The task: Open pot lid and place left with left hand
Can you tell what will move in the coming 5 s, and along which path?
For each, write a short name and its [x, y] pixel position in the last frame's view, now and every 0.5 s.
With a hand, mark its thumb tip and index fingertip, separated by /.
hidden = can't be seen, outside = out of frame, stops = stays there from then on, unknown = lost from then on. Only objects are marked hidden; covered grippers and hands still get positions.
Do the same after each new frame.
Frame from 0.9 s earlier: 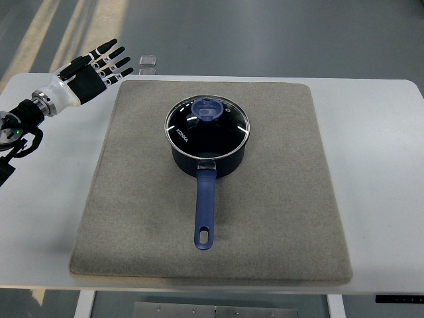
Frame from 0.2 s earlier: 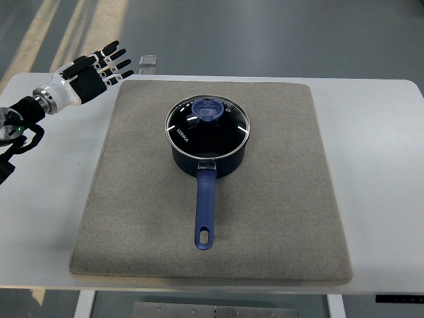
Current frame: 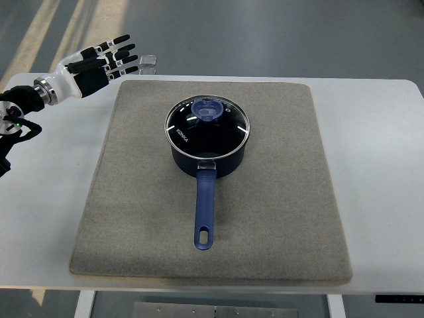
black and white robot hand: [128, 53]/[129, 36] [150, 78]/[155, 38] [168, 94]/[189, 43] [178, 109]/[217, 69] [186, 120]/[233, 90] [188, 123]/[232, 98] [189, 123]/[230, 100] [189, 124]/[229, 106] [190, 125]/[225, 109] [191, 123]/[224, 107] [191, 118]/[224, 103]

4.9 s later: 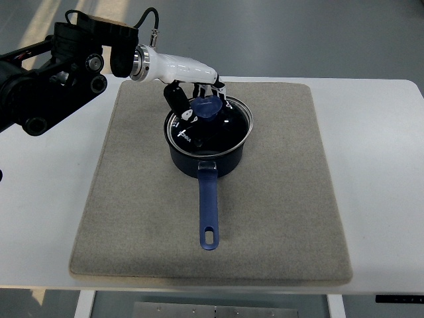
glass pot lid with blue knob: [209, 125] [204, 117] [199, 108] [160, 116] [121, 124] [117, 128] [122, 132] [124, 134] stops
black and white robot hand: [192, 120]/[225, 105] [187, 111]/[219, 97] [181, 102]/[213, 89] [144, 111]/[173, 98] [106, 120]/[132, 106] [102, 125]/[127, 111] [108, 129]/[132, 115] [107, 87]/[111, 68] [105, 44]/[89, 20] [91, 62]/[88, 45] [101, 58]/[100, 44]

